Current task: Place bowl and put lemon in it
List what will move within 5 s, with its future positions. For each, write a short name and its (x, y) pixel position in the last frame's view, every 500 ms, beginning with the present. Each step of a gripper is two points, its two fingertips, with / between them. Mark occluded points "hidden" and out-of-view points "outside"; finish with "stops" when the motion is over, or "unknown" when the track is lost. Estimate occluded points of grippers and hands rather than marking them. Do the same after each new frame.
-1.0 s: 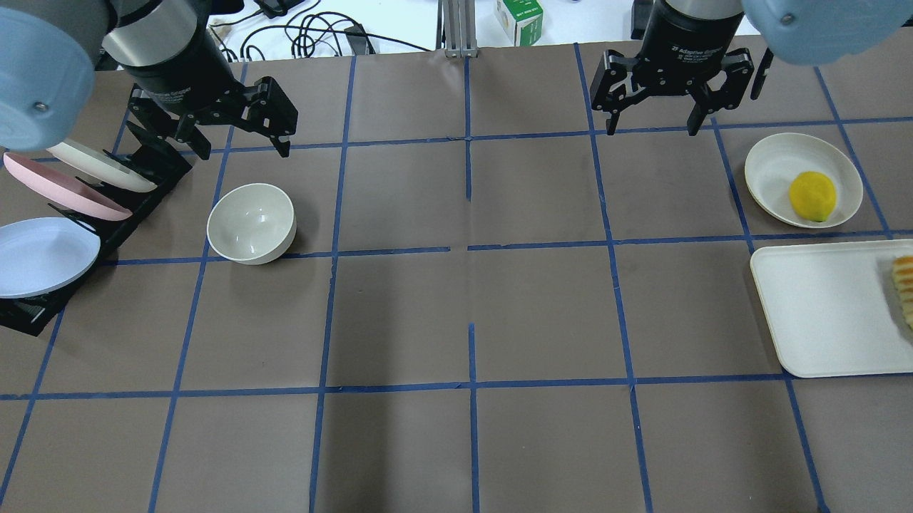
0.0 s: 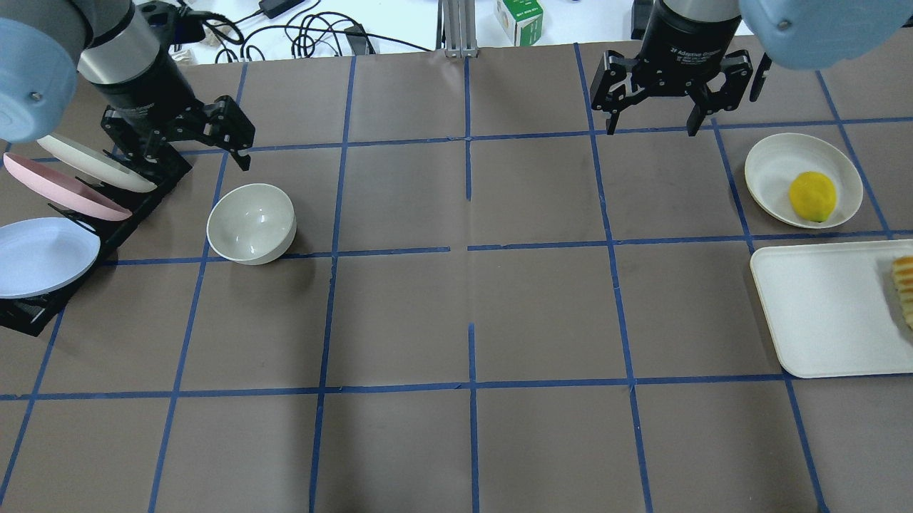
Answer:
white bowl: (251, 224) (251, 224) (251, 224) (252, 224) (254, 225) (258, 222) (292, 203) (393, 198) (458, 217) (462, 227) (462, 227)
robot's left gripper: (183, 168)/(249, 163) (170, 184)/(222, 179) (181, 212)/(229, 207) (195, 225)/(239, 224) (218, 236)/(229, 235) (229, 229)/(229, 229) (258, 212)/(258, 212) (370, 215)/(370, 215) (420, 234)/(420, 234) (423, 233)/(429, 231) (342, 184)/(388, 177)
robot's right gripper: (611, 130)/(685, 131) (608, 130)/(681, 130) (617, 143)/(689, 136) (642, 156)/(713, 147) (658, 156)/(728, 149) (707, 157)/(771, 153) (752, 162)/(806, 153) (785, 182)/(834, 172) (787, 196)/(834, 188) (796, 195)/(829, 189) (802, 176)/(839, 172)

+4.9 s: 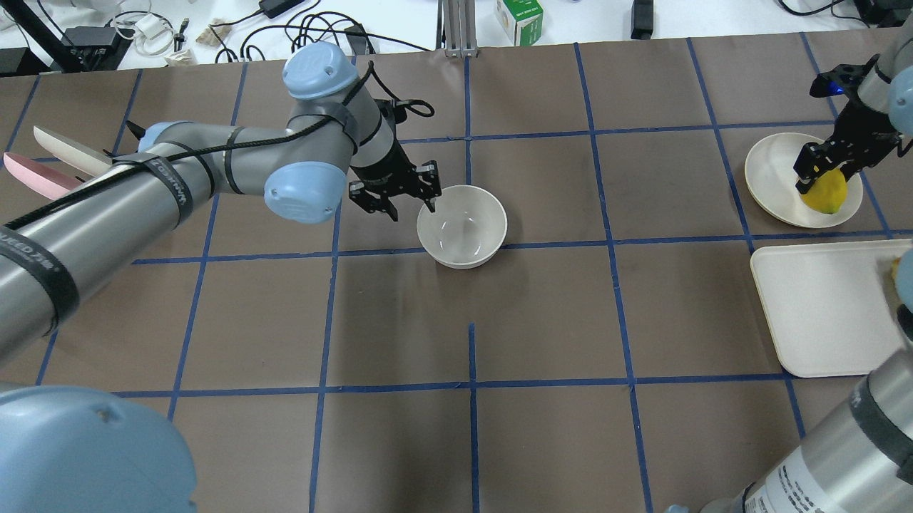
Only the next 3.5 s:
yellow lemon: (823, 188) (804, 168) (619, 183) (492, 204) (461, 223) (459, 232) stops
robot's left gripper: (376, 201)/(413, 193) (259, 161)/(320, 156) (212, 162)/(282, 159) (213, 166)/(281, 164) (216, 168)/(284, 167) (218, 171)/(286, 169) (216, 171)/(284, 169) (214, 162)/(283, 159)
robot's right gripper: (805, 183)/(840, 178) (735, 156)/(779, 156) (553, 172)/(596, 174) (464, 207)/(503, 209) (443, 221)/(478, 224) (443, 230)/(477, 232) (438, 219)/(487, 222) (482, 182)/(537, 189)

